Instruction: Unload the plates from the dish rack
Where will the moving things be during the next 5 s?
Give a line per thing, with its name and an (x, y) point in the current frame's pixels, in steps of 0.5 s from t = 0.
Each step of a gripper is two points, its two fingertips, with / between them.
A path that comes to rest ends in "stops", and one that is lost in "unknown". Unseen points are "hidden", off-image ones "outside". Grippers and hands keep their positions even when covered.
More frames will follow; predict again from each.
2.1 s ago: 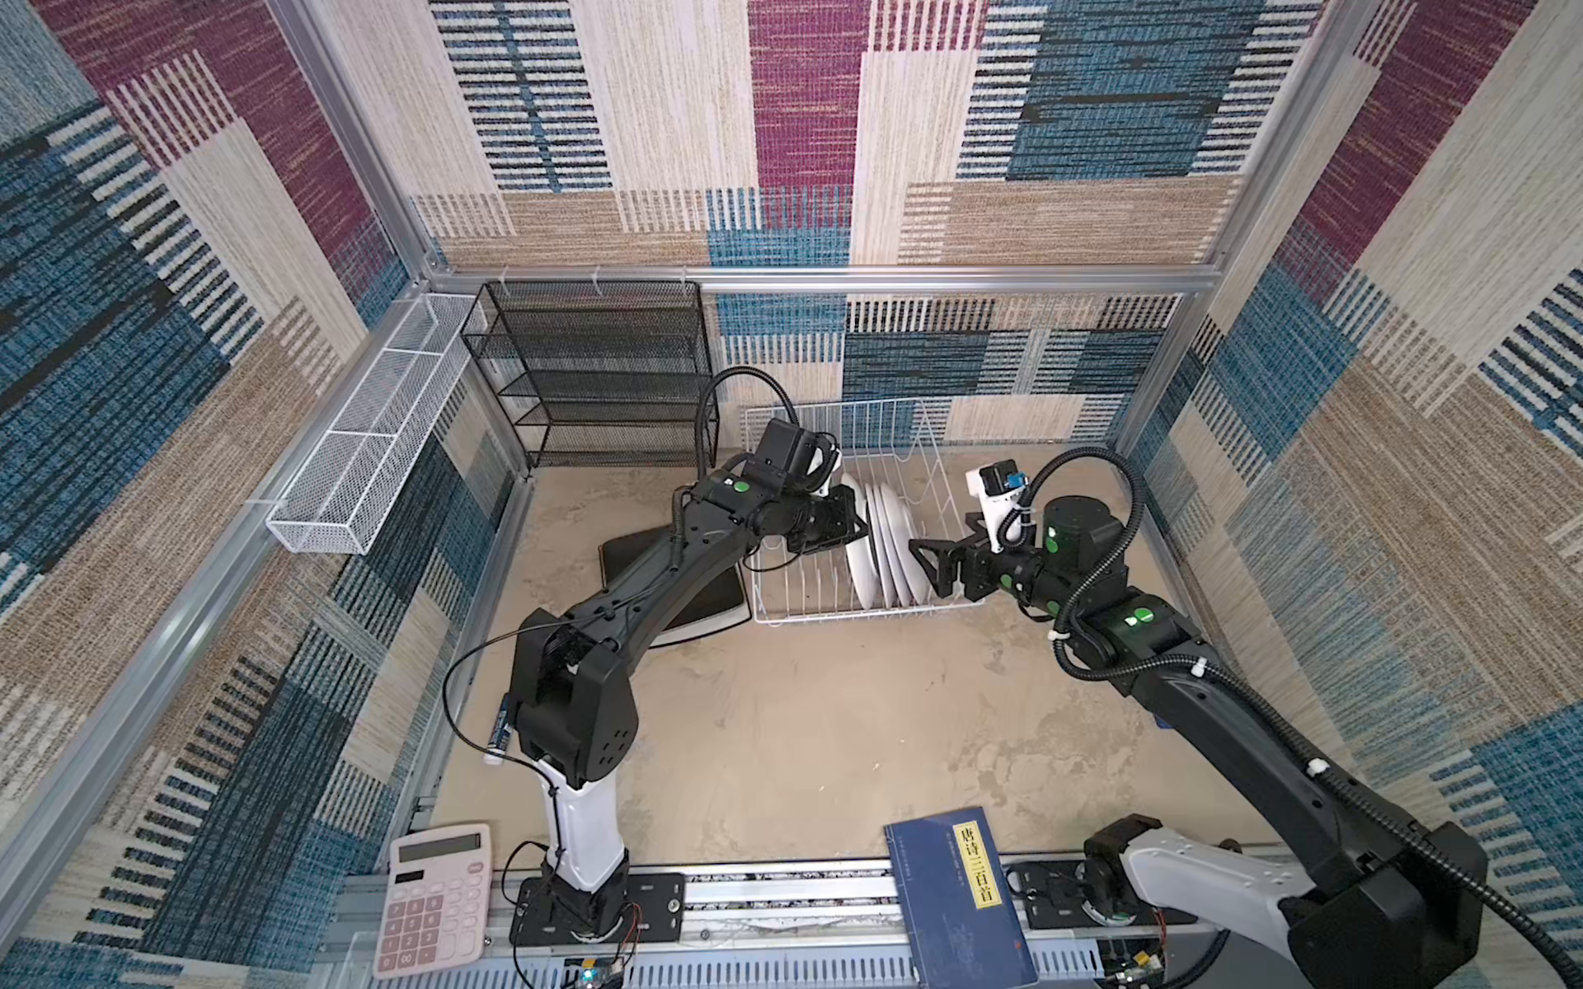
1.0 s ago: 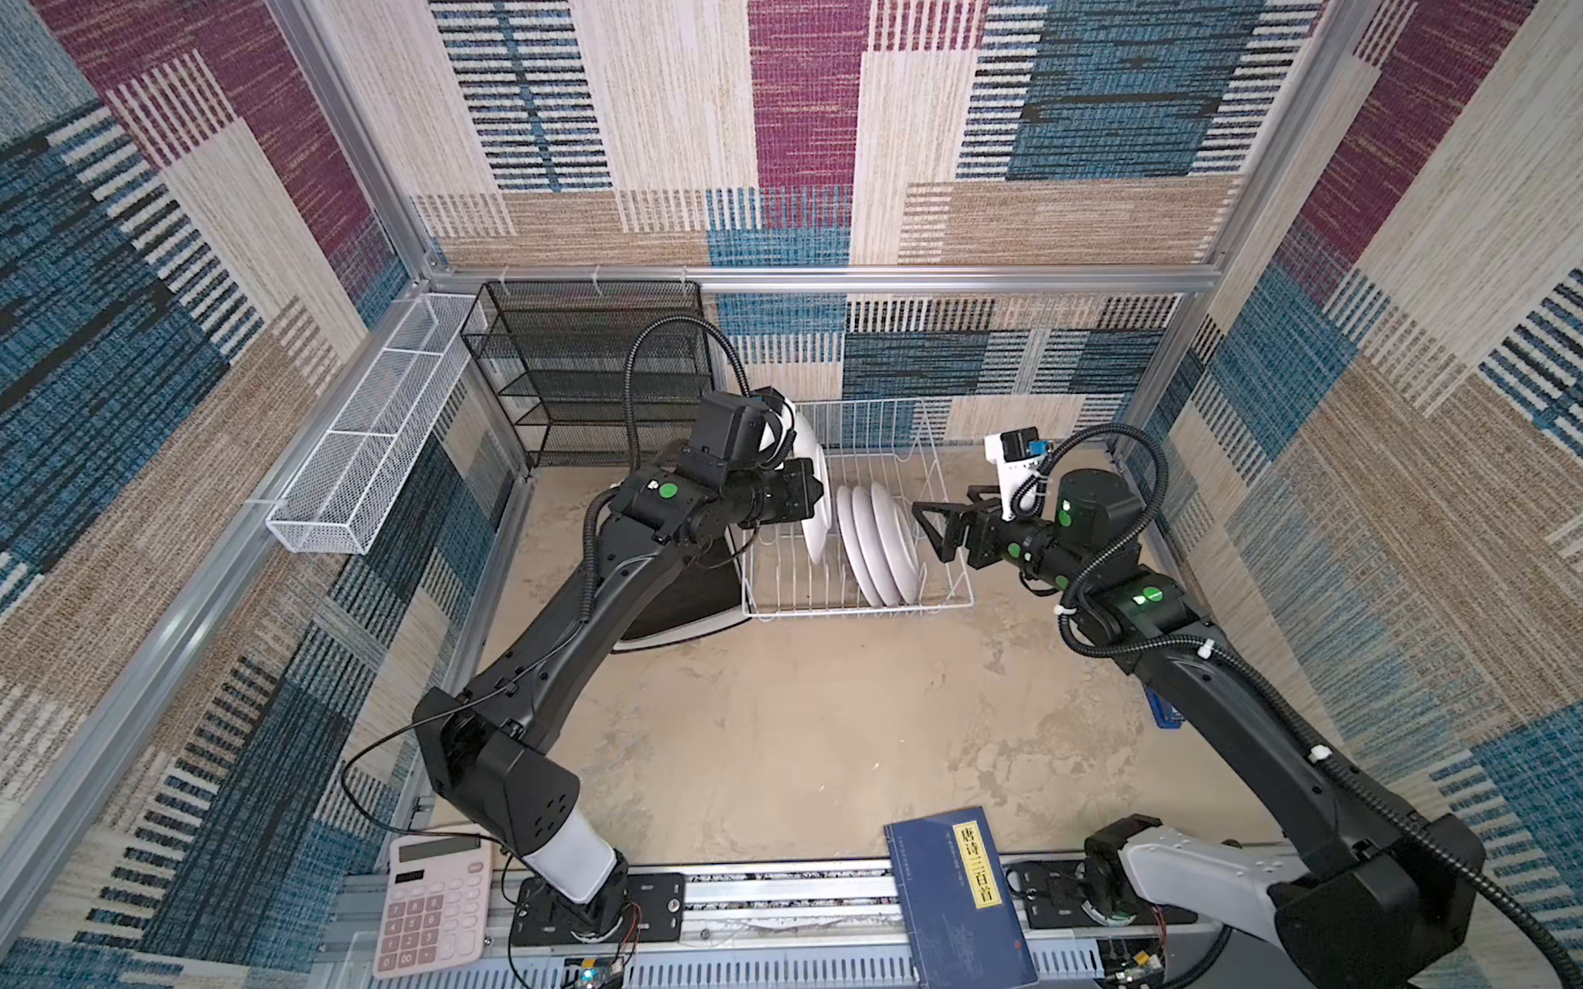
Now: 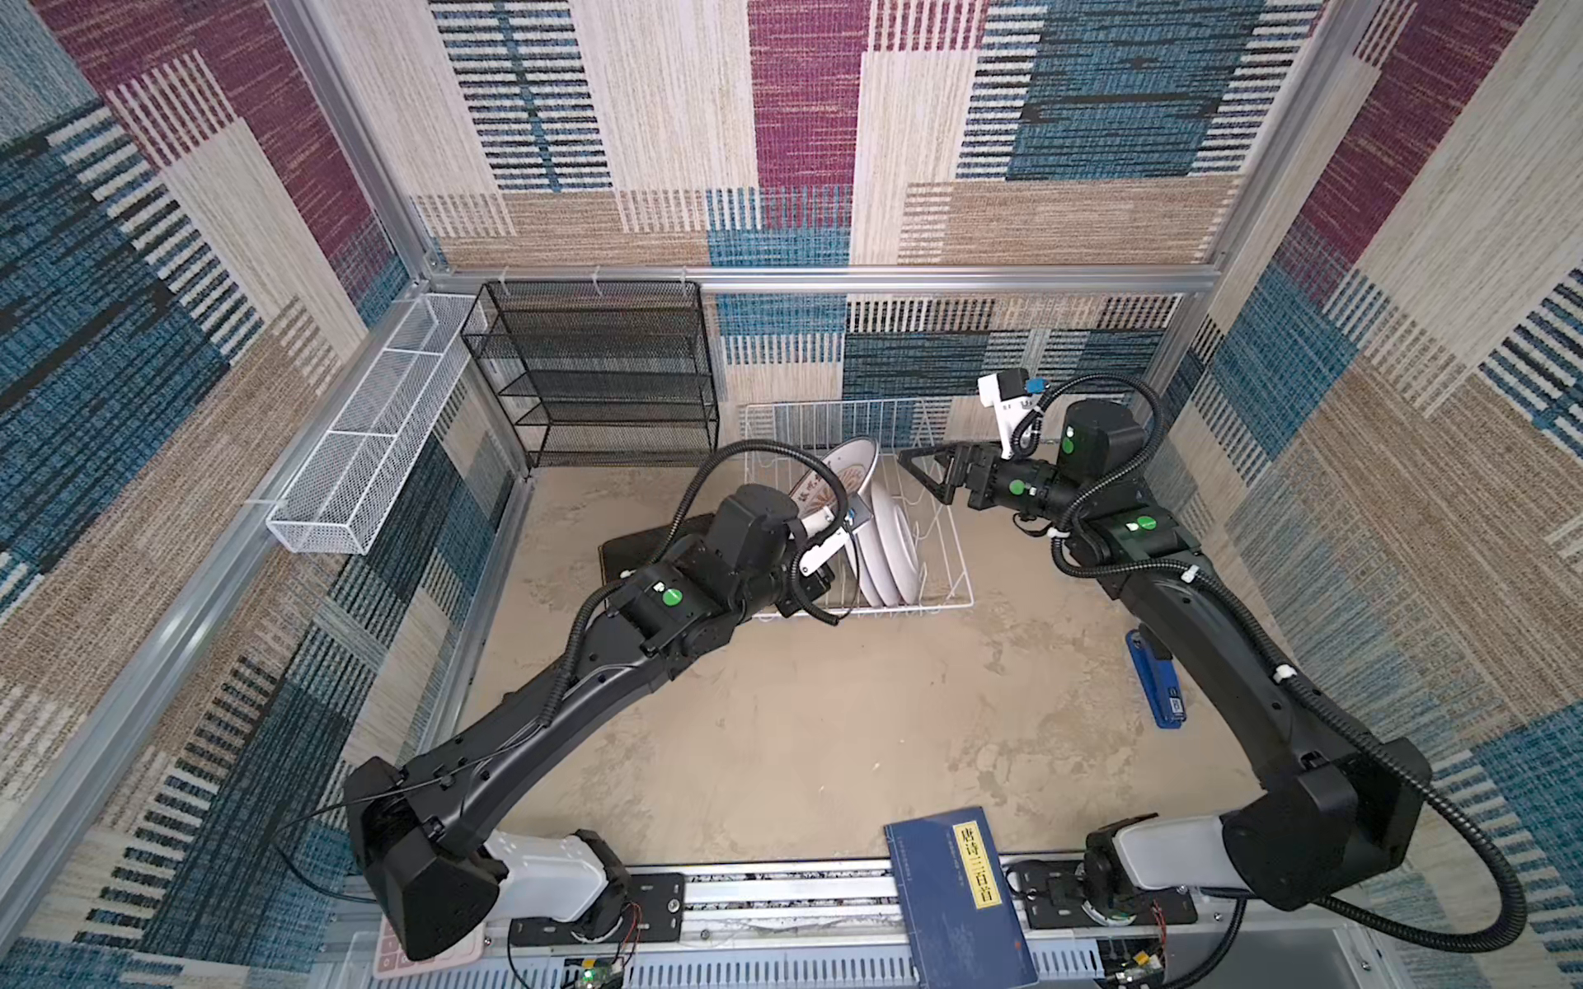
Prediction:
plate with orange sunburst: (831, 492) (858, 506) (858, 500) (868, 493) (885, 484) (900, 482) (895, 489) (884, 499) (878, 507) (840, 569) (806, 672)
robot's left gripper: (821, 538)/(823, 542) (848, 550)/(848, 555) (843, 544)/(843, 549) (840, 540)/(840, 556) (827, 499)/(850, 554) (757, 463)/(815, 491) (805, 491)/(838, 484) (838, 492)/(847, 489) (828, 494)/(831, 493) (792, 556)/(795, 555) (755, 663)/(759, 662)
robot's right gripper: (902, 456)/(936, 454) (890, 476)/(918, 481) (893, 493)/(903, 497) (894, 493)/(895, 493) (931, 478)/(933, 480) (946, 474)/(948, 476) (936, 480)/(938, 481) (925, 488)/(926, 489) (923, 479)/(935, 486) (933, 482)/(960, 474) (904, 568)/(935, 531)

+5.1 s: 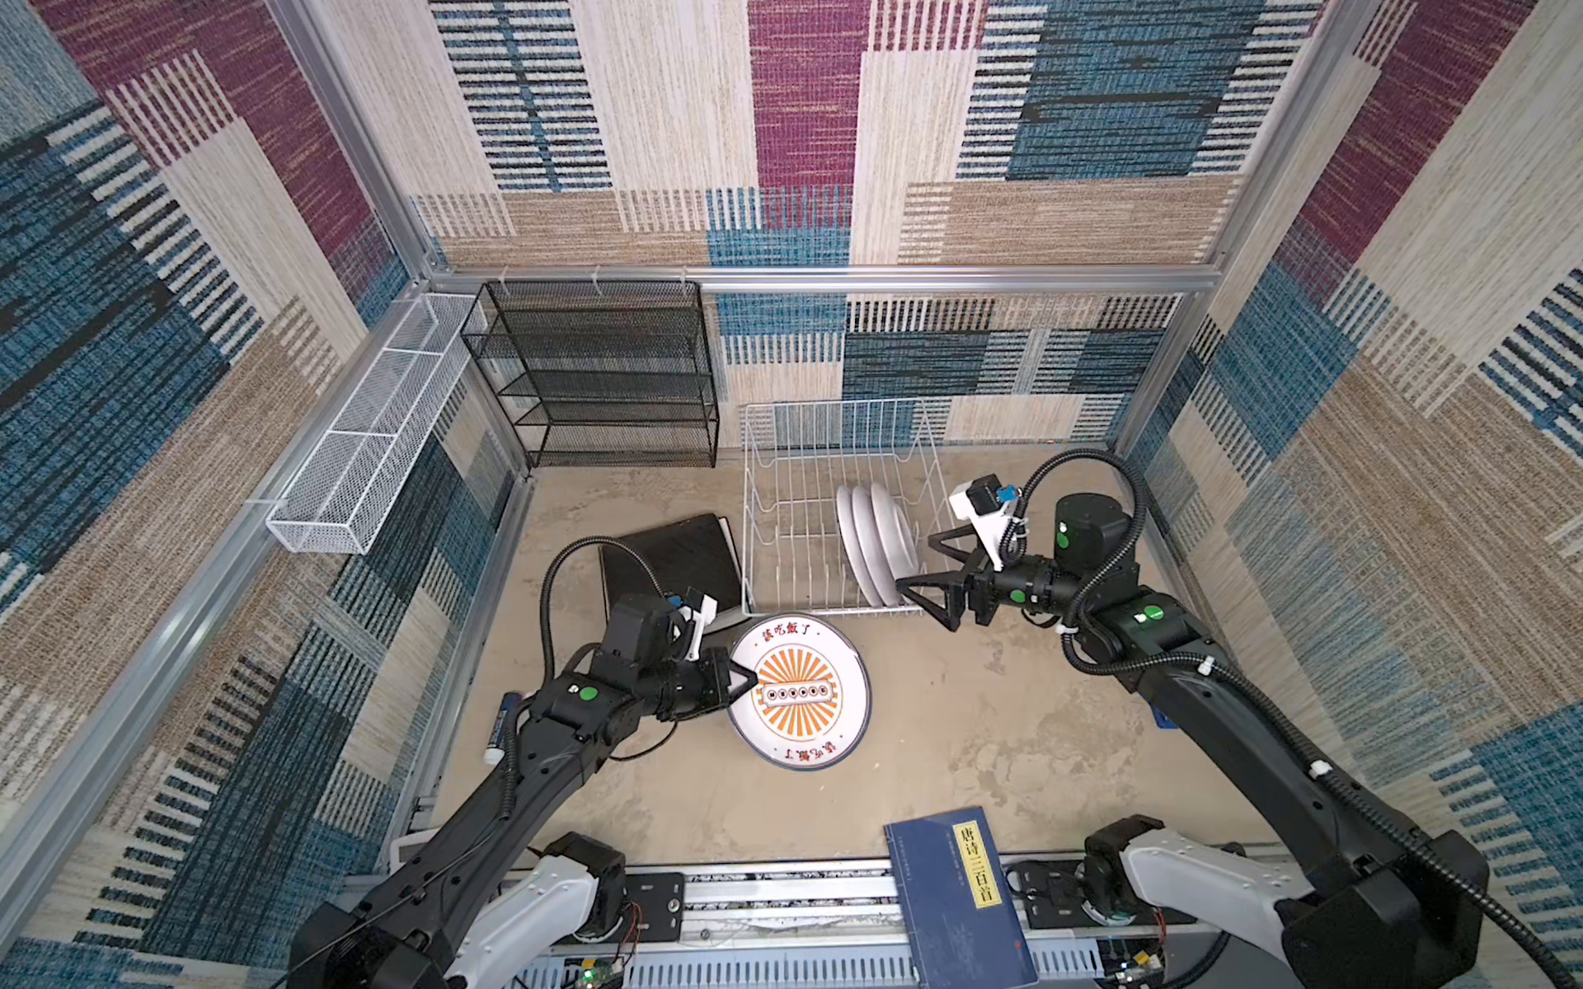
plate with orange sunburst: (799, 692) (792, 730) stops
robot's left gripper: (752, 680)/(755, 679) (748, 724)/(751, 722) (755, 711)/(761, 707) (738, 721)/(768, 703) (705, 687)/(748, 669) (728, 576)/(770, 565) (807, 533)/(838, 524) (829, 534)/(851, 528) (846, 535)/(858, 530) (863, 532)/(865, 531) (860, 525)/(863, 523)
robot's right gripper: (898, 583)/(929, 542) (888, 606)/(921, 560) (886, 613)/(919, 567) (886, 613)/(920, 567) (889, 600)/(927, 554) (891, 563)/(936, 522) (897, 552)/(947, 519) (907, 549)/(961, 517) stops

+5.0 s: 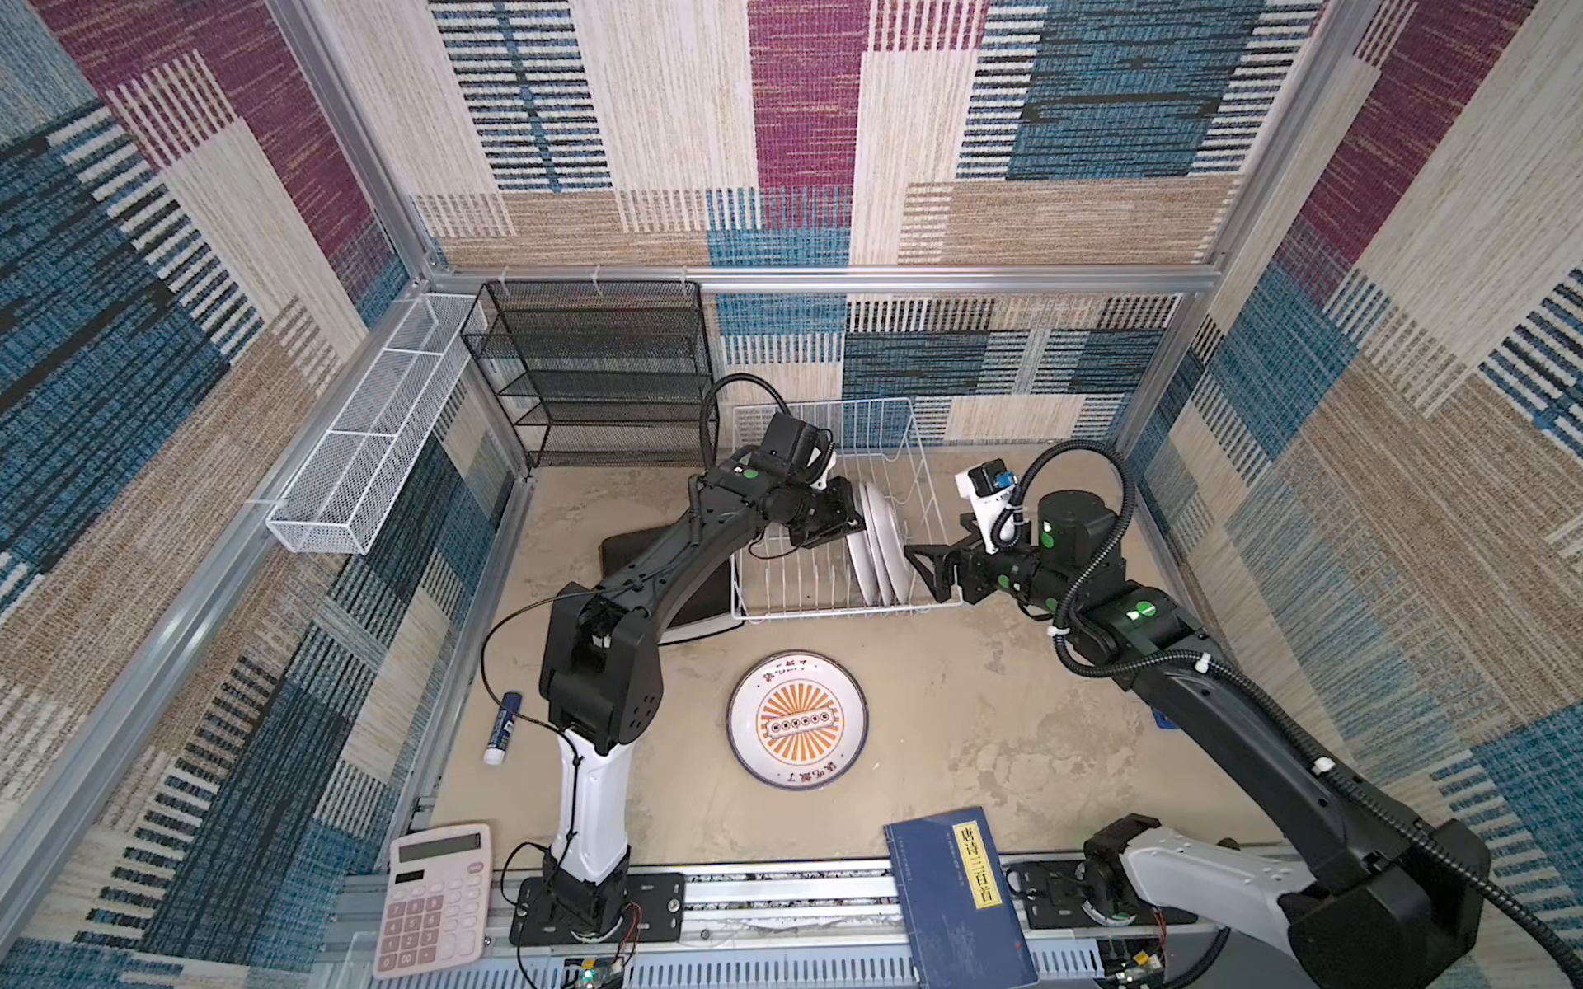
white plate with black emblem: (858, 541) (856, 529) (836, 522) (816, 504) (794, 477) (800, 490) (814, 502) (839, 529) stops
robot's left gripper: (860, 526)/(863, 525) (857, 511)/(860, 510) (839, 504)/(842, 503) (820, 496)/(824, 495) (799, 489)/(803, 490) (797, 531)/(801, 534) (805, 552)/(808, 557) (829, 577)/(830, 581) (835, 573)/(835, 577) (834, 571)/(834, 574) (825, 535)/(835, 580)
robot's right gripper: (906, 550)/(960, 520) (907, 547)/(960, 518) (907, 543)/(961, 514) (908, 537)/(962, 509) (903, 520)/(954, 498) (911, 477)/(953, 474) (897, 469)/(929, 471) (885, 484)/(912, 490) (883, 504)/(896, 508) stops

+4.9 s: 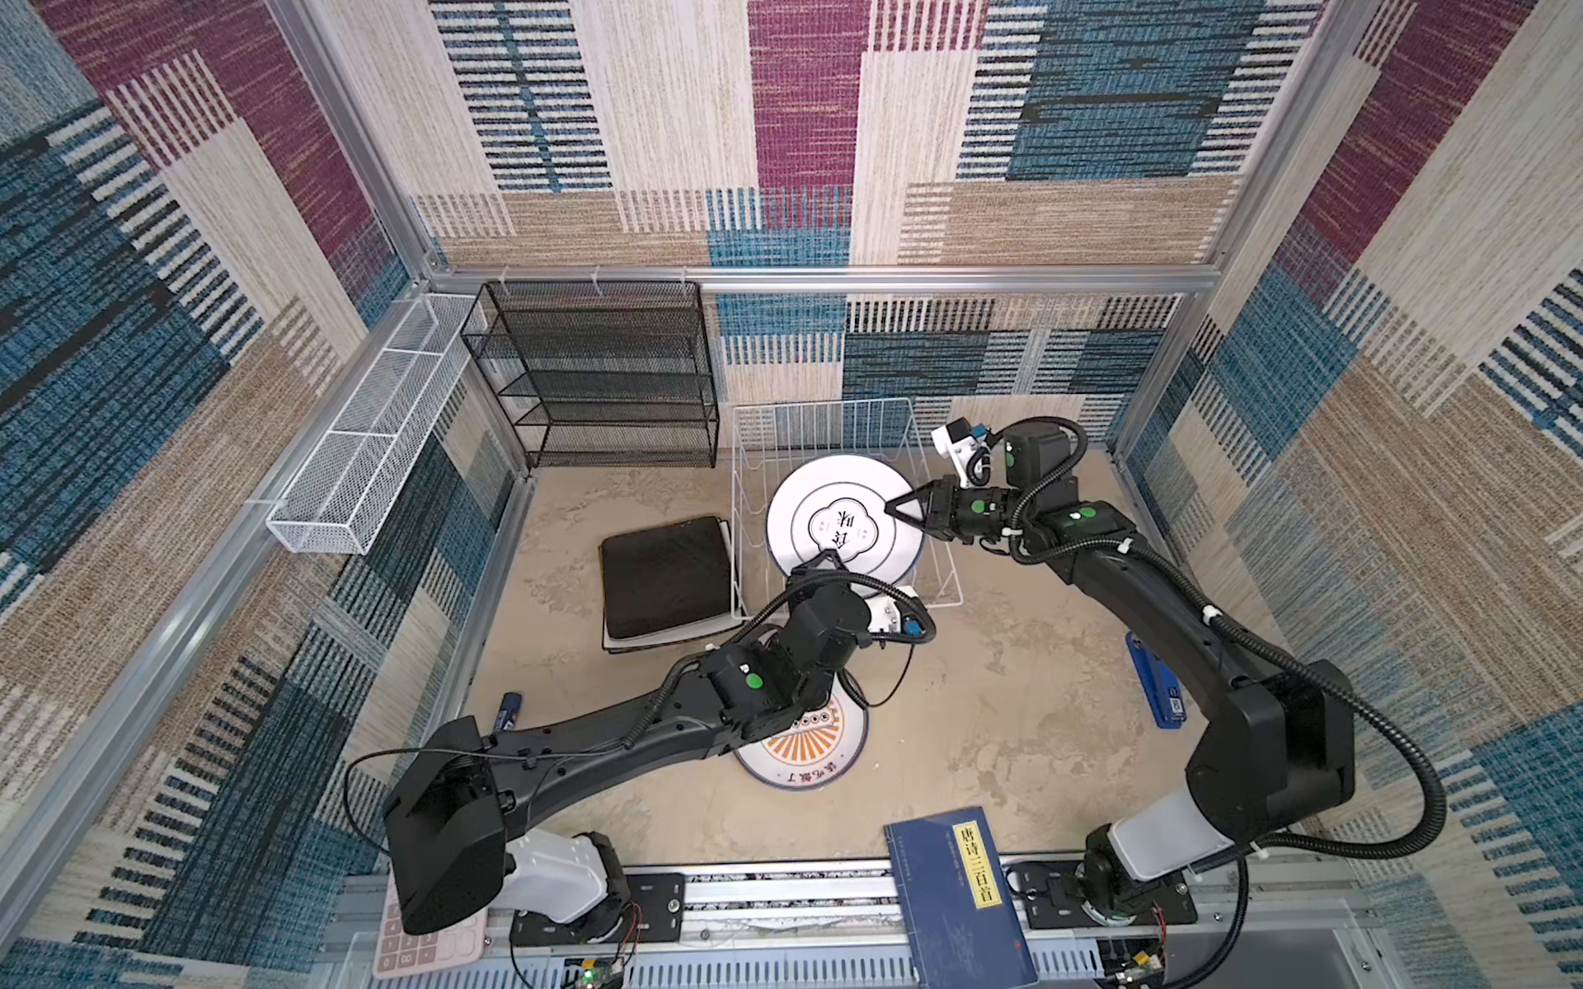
white plate with black emblem: (843, 524) (861, 516) (878, 507) (886, 504) (880, 510) (876, 515) (872, 515) (843, 516) (820, 561) (803, 638) (797, 701)
robot's left gripper: (829, 549)/(832, 580) (820, 517)/(853, 570) (774, 469)/(839, 494) (764, 518)/(807, 504) (824, 518)/(844, 507) (838, 514)/(843, 510) (835, 512)/(838, 510) (803, 499)/(806, 496) (772, 559)/(776, 556) (762, 631)/(766, 629) (757, 689)/(762, 686)
robot's right gripper: (888, 507)/(890, 508) (923, 486)/(925, 488) (935, 485)/(937, 487) (928, 491)/(930, 492) (918, 498)/(919, 500) (916, 500)/(918, 502) (915, 499)/(921, 505) (935, 484)/(967, 483) (941, 500)/(982, 475) (919, 552)/(954, 516) (891, 593)/(920, 551)

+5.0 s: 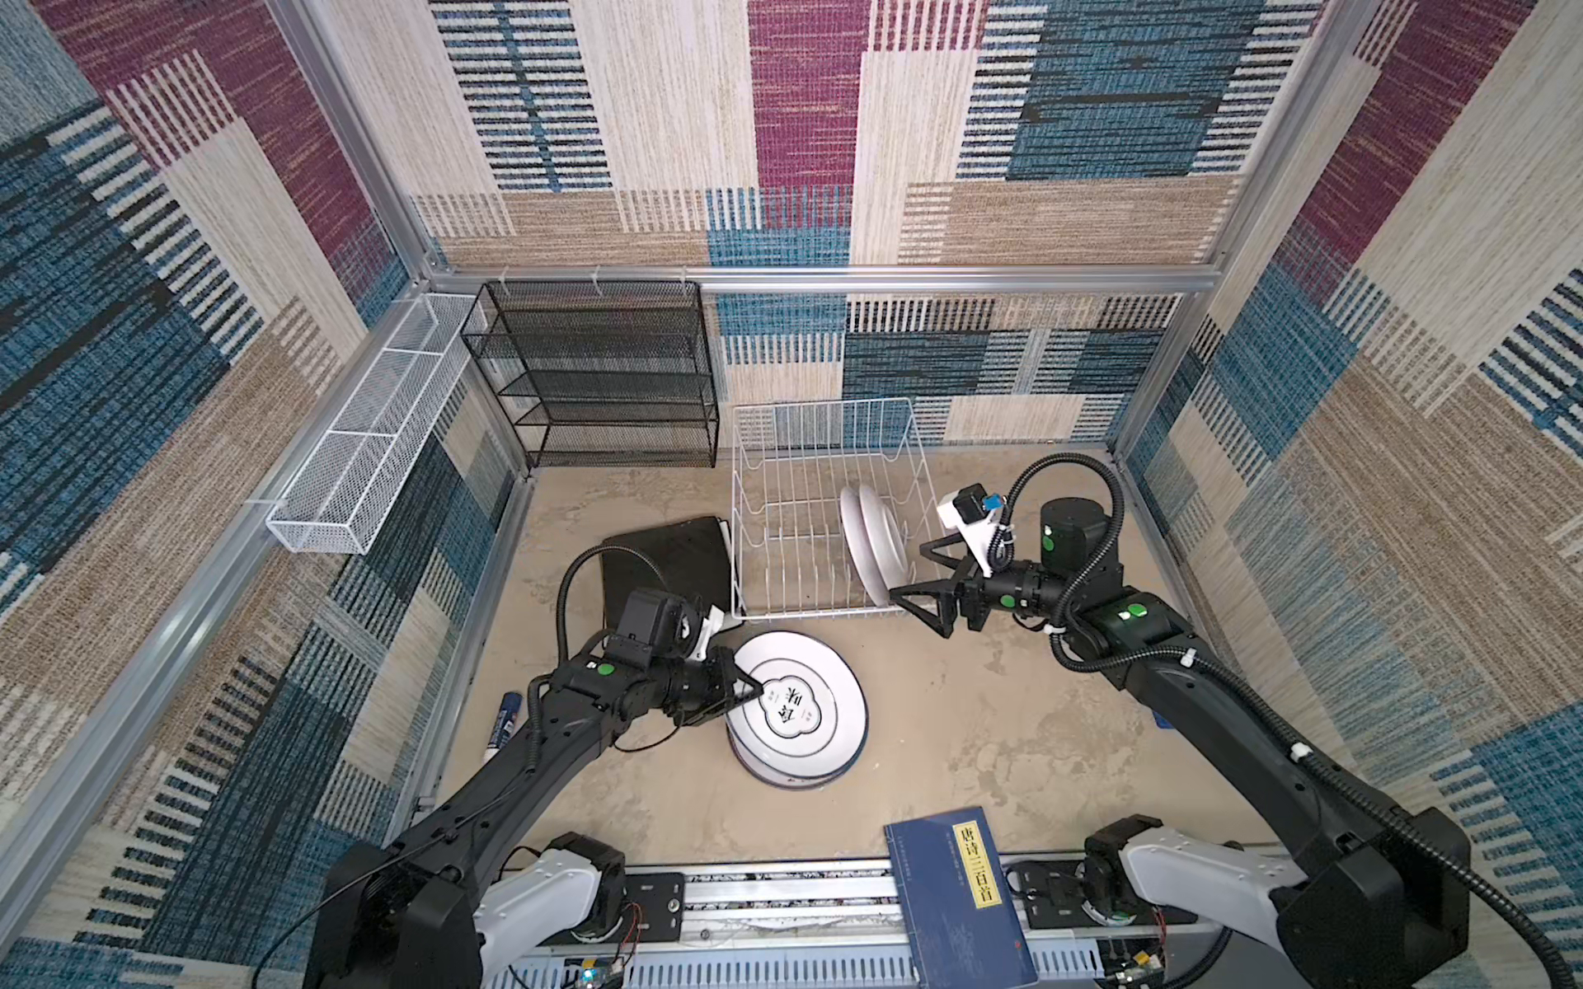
robot's left gripper: (757, 692)/(761, 690) (754, 712)/(759, 710) (746, 711)/(764, 701) (728, 704)/(764, 685) (729, 709)/(764, 691) (714, 675)/(754, 659) (730, 582)/(772, 568) (798, 539)/(835, 531) (824, 538)/(854, 531) (837, 543)/(860, 536) (851, 541)/(865, 536)
robot's right gripper: (891, 594)/(919, 552) (888, 596)/(918, 554) (888, 594)/(918, 552) (887, 593)/(917, 552) (886, 591)/(917, 551) (887, 586)/(921, 548) (900, 569)/(943, 533) (911, 563)/(960, 532) (920, 559)/(973, 529) stops

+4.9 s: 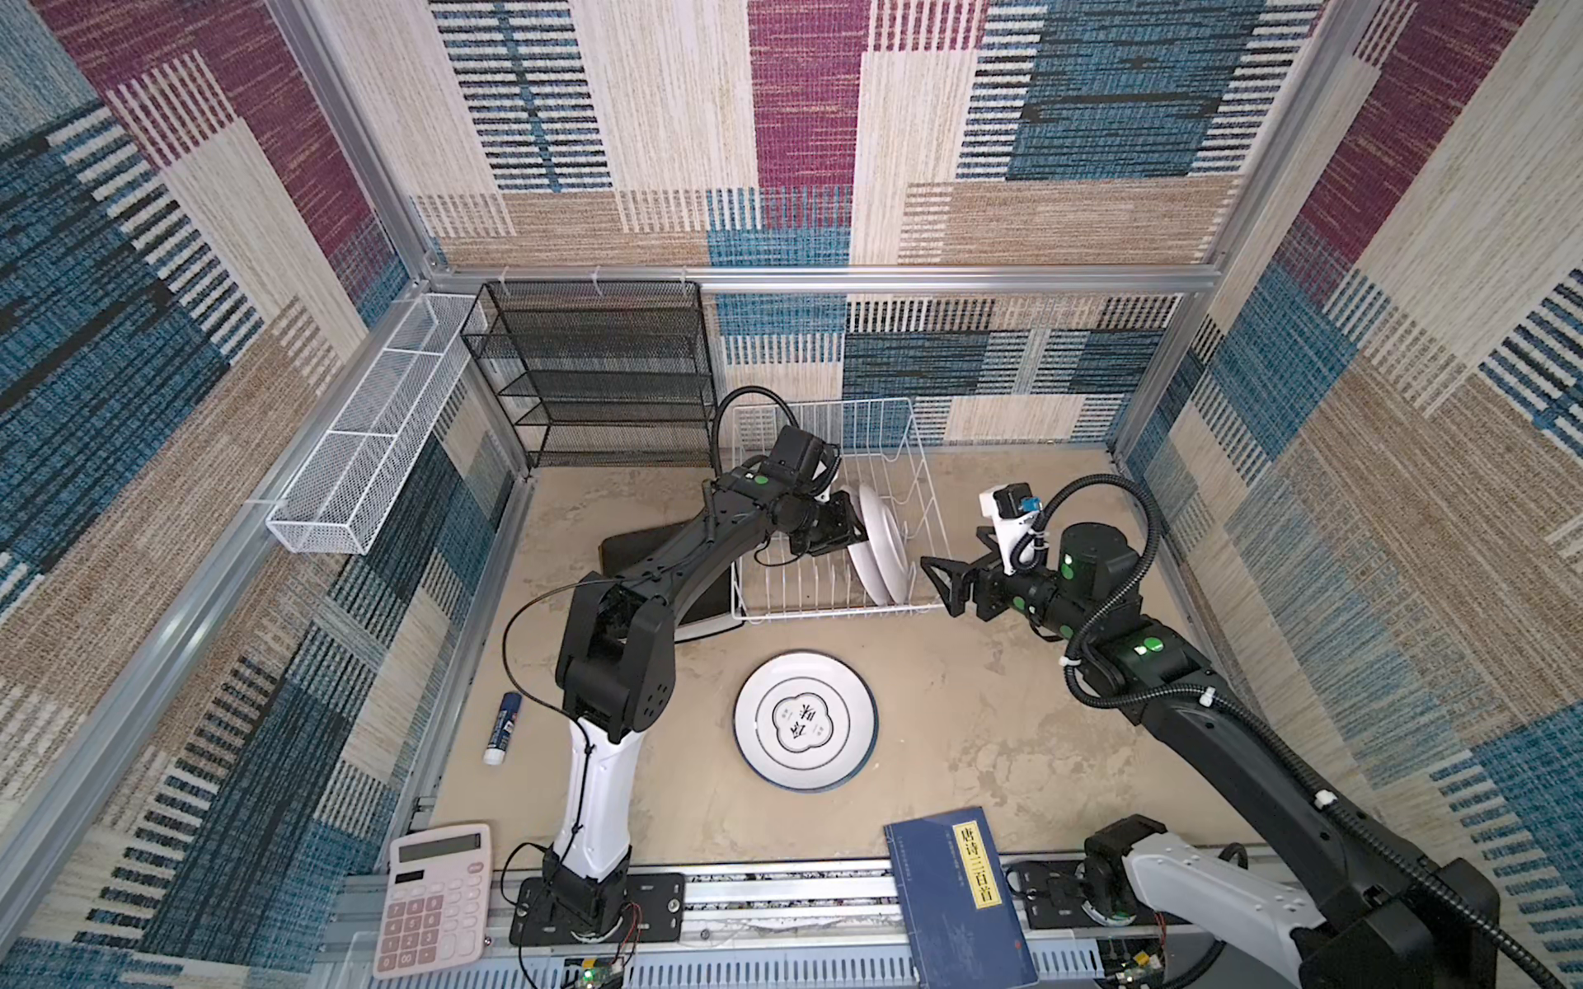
white plate with red characters: (863, 544) (868, 544) (870, 542) (868, 535) (857, 530) (845, 523) (831, 498) (824, 482) (847, 501) (859, 524) (872, 520)
robot's left gripper: (849, 542)/(865, 536) (864, 539)/(869, 537) (871, 535)/(874, 533) (869, 526)/(873, 524) (861, 520)/(865, 518) (849, 513)/(854, 512) (837, 495)/(841, 494) (825, 492)/(830, 492) (831, 546)/(835, 549) (841, 570)/(843, 575) (852, 562)/(852, 566)
robot's right gripper: (922, 561)/(976, 533) (923, 556)/(977, 530) (922, 557)/(976, 531) (924, 557)/(978, 532) (926, 559)/(979, 533) (926, 556)/(979, 532) (922, 540)/(975, 523) (915, 522)/(960, 508) (923, 480)/(959, 474) (907, 484)/(936, 482) (901, 516)/(924, 521)

